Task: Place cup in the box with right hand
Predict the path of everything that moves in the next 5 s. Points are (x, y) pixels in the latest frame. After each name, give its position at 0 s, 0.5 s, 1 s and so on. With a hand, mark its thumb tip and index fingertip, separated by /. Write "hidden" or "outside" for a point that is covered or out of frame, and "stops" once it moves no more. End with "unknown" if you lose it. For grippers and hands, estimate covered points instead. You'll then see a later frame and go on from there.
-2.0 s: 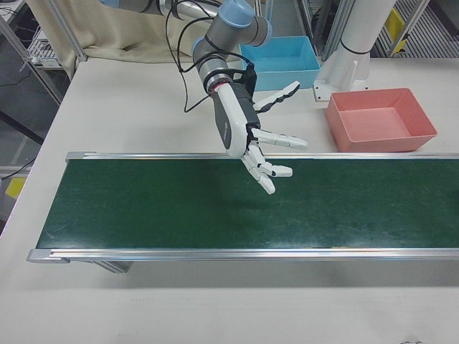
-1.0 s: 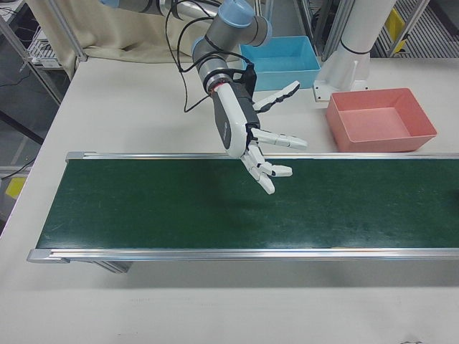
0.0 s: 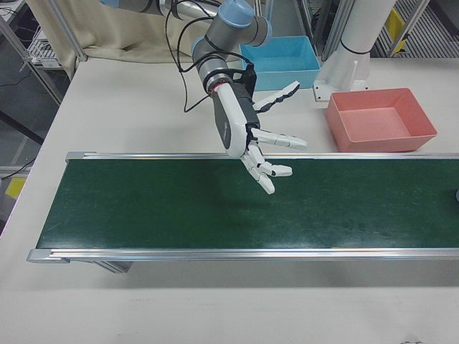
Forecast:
blue plastic cup: (458, 195) (457, 195) (456, 194) (455, 194) (454, 194) (454, 193) (453, 193) (452, 192) stops
five-fingered robot hand: (298, 84)/(307, 145) (298, 84)/(307, 145) (298, 84)/(307, 145) (298, 84)/(307, 145) (296, 80)/(303, 141) (289, 67)/(295, 131) (280, 57)/(284, 122) (255, 65)/(250, 126) (230, 73)/(217, 131) (230, 72)/(217, 127) (242, 65)/(234, 119)

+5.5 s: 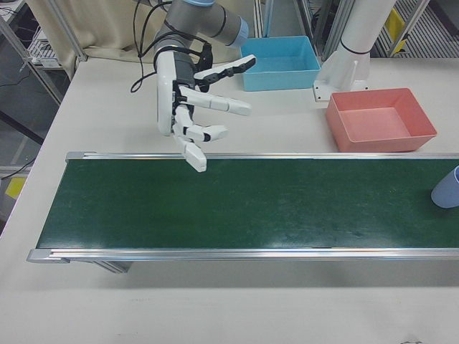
blue plastic cup: (449, 188) (448, 188) (447, 187) (446, 187) (445, 187) (444, 186) (442, 186) (441, 186) (439, 186) stops
five-fingered robot hand: (255, 59)/(250, 110) (245, 74)/(237, 128) (235, 90)/(224, 145) (232, 107)/(218, 164) (244, 125)/(231, 185) (256, 143)/(243, 206) (276, 151)/(267, 218) (299, 153)/(299, 224) (325, 150)/(331, 217) (345, 150)/(355, 213) (362, 152)/(376, 211)

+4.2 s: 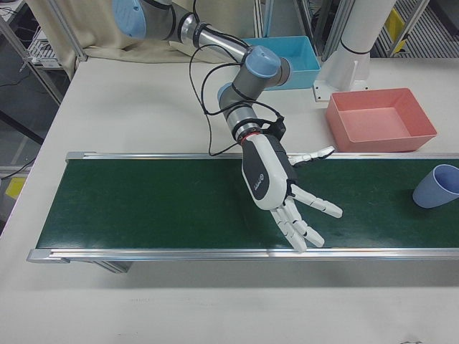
blue plastic cup: (439, 186) (437, 186) (435, 186) (434, 186) (432, 186) (430, 186) (427, 186) (425, 186) (423, 186) (420, 186) (418, 186)
five-fingered robot hand: (334, 149)/(341, 214) (351, 151)/(362, 212) (368, 152)/(382, 211) (378, 152)/(393, 209) (381, 151)/(397, 207) (385, 150)/(400, 205) (383, 151)/(397, 207) (382, 153)/(394, 210) (390, 157)/(402, 212) (398, 161)/(409, 214) (404, 160)/(416, 212)

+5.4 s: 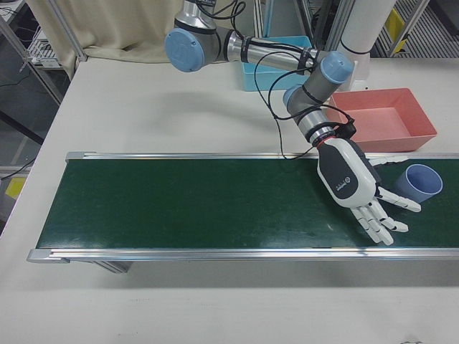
blue plastic cup: (416, 186) (414, 186) (411, 186) (409, 186) (407, 186) (405, 186) (402, 186) (400, 185) (399, 185) (401, 177) (406, 165)
five-fingered robot hand: (407, 158)/(420, 209) (407, 159)/(419, 209) (406, 160)/(418, 209) (406, 161)/(417, 209) (407, 163)/(417, 209) (407, 163)/(417, 209) (407, 164)/(417, 209) (407, 165)/(417, 209) (407, 165)/(417, 209) (413, 157)/(423, 199) (421, 144)/(431, 185)

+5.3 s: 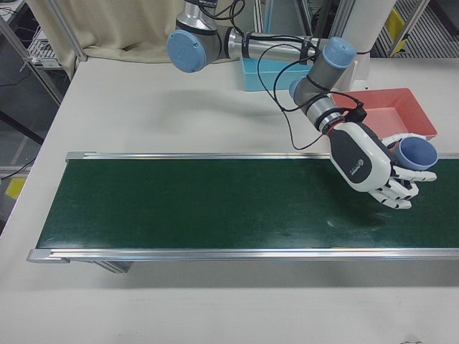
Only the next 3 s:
blue plastic cup: (409, 158) (408, 119) (406, 81) (384, 100) (362, 119) (360, 131) (357, 134)
five-fingered robot hand: (425, 138)/(435, 177) (422, 98)/(434, 132) (418, 59)/(432, 89) (407, 52)/(424, 89) (396, 46)/(417, 88) (409, 23)/(435, 66) (352, 36)/(377, 59)

